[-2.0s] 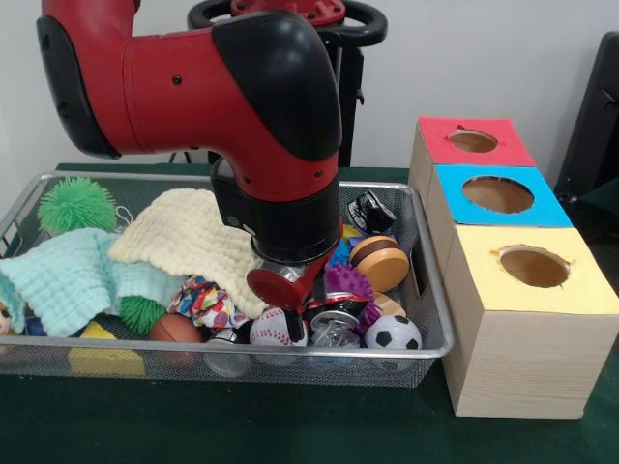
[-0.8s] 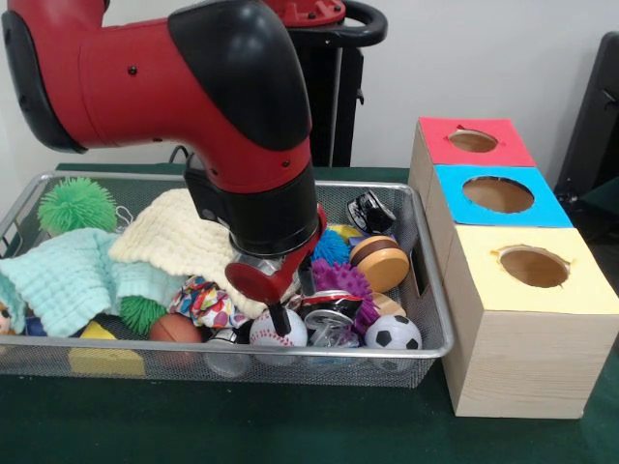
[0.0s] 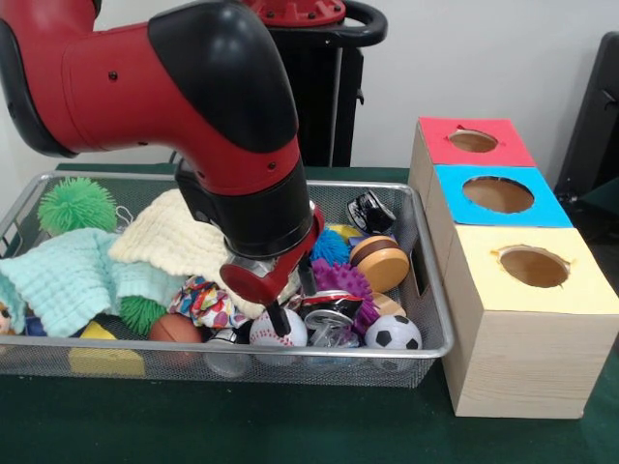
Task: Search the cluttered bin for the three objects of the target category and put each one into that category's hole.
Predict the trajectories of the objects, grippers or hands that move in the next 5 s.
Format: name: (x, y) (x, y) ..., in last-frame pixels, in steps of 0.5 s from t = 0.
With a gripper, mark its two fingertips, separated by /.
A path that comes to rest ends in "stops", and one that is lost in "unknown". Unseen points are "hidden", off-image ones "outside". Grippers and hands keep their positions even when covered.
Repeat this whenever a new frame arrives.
gripper: (309, 301)/(291, 331) (312, 307)/(293, 337) (320, 312)/(302, 342) (326, 307)/(308, 336) (327, 306)/(309, 335) (327, 305)/(309, 334) (327, 306)/(309, 335) (338, 323)/(318, 352) (337, 328)/(316, 357) (321, 324)/(300, 351) (303, 280)/(278, 304)

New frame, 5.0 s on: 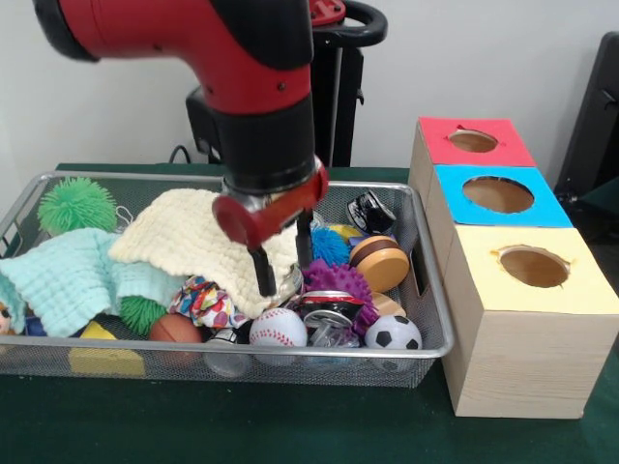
gripper: (302, 279)/(278, 302) (305, 236)/(270, 254) (317, 223)/(275, 238) (320, 217)/(276, 228) (317, 209)/(273, 215) (321, 214)/(279, 218) (321, 233)/(281, 236) (325, 256)/(285, 258) (353, 272)/(315, 277) (392, 279)/(353, 285) (401, 282)/(363, 289)

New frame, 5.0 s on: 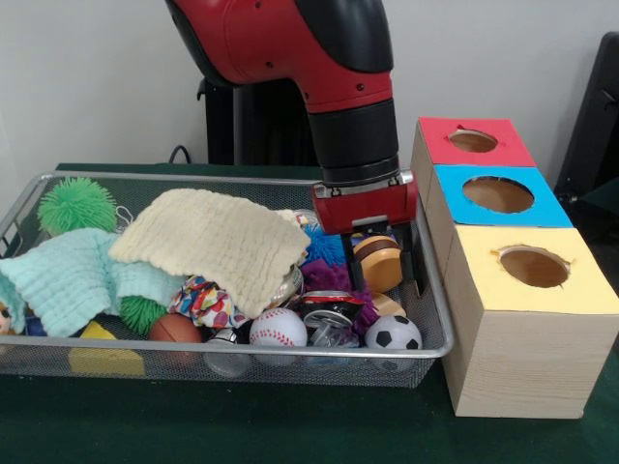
gripper: (401, 282)/(363, 289) (408, 279)/(371, 287) (406, 276)/(369, 284) (404, 274)/(367, 282) (399, 272)/(361, 279) (390, 266)/(350, 273) (377, 275)/(336, 281) (376, 288)/(336, 294) (369, 299)/(330, 305) (363, 300)/(324, 305) (356, 306)/(318, 313)

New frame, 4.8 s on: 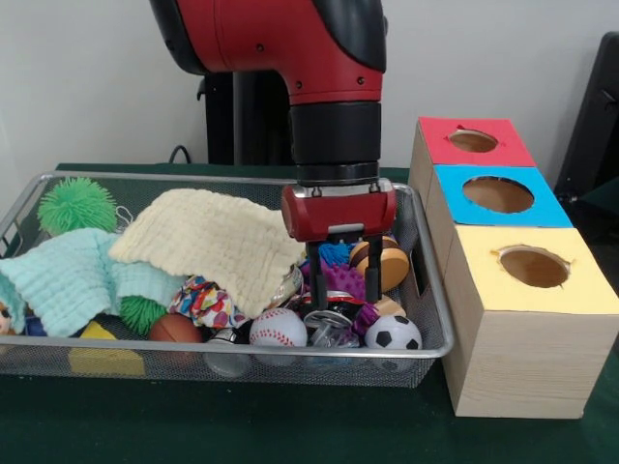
crushed red and black can: (330, 310) (323, 310) (331, 310) (338, 310) (344, 309) (344, 310) (337, 311) (335, 311) (326, 308) (328, 309) (327, 293)
crumpled clear plastic bottle: (334, 345) (332, 345) (334, 346) (335, 347) (336, 348) (336, 348) (336, 346) (336, 346) (332, 346) (329, 347) (332, 330)
gripper: (364, 302)/(325, 308) (341, 312)/(304, 318) (357, 321)/(320, 329) (363, 326)/(326, 336) (372, 321)/(337, 331) (374, 320)/(340, 329) (358, 328)/(322, 337) (356, 330)/(320, 339) (346, 333)/(309, 342) (343, 346)/(308, 355) (349, 327)/(316, 339)

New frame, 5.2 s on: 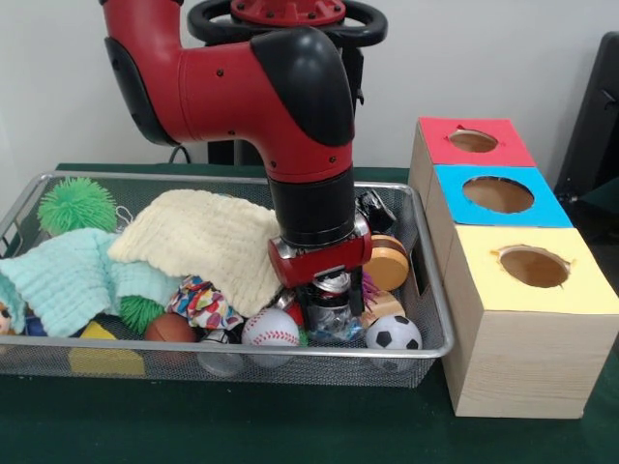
crushed red and black can: (327, 286) (328, 281) (328, 279) (327, 278) (326, 274) (325, 283) (323, 295) stops
purple spiky ball: (345, 286) (351, 284) (354, 286) (355, 288) (360, 294) (360, 298) stops
crumpled clear plastic bottle: (334, 324) (333, 323) (334, 325) (331, 326) (338, 340) (338, 344) stops
gripper: (349, 318)/(317, 330) (350, 312)/(322, 323) (335, 319)/(335, 319) (333, 319)/(333, 319) (323, 305)/(323, 305) (317, 292)/(317, 292) (349, 302)/(349, 302) (364, 321)/(364, 321) (377, 315)/(377, 315) (400, 303)/(372, 319) (381, 303)/(351, 317)

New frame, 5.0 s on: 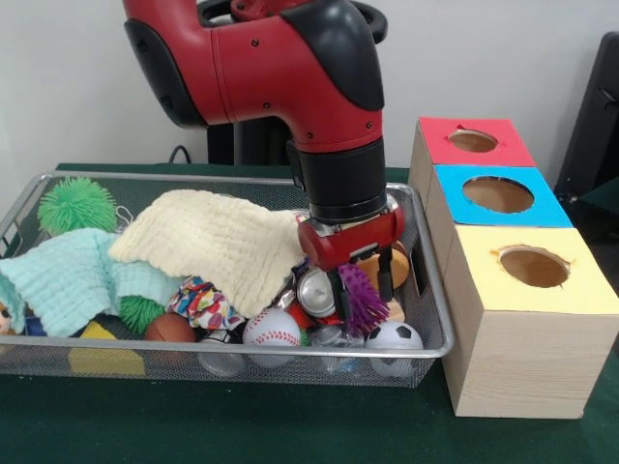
gripper: (381, 303)/(351, 317) (367, 303)/(337, 317) (367, 312)/(337, 326) (339, 317)/(310, 328) (322, 325)/(292, 334) (283, 333)/(249, 341) (290, 343)/(255, 352) (300, 334)/(264, 344) (341, 322)/(305, 334) (368, 317)/(335, 332) (371, 311)/(340, 325)

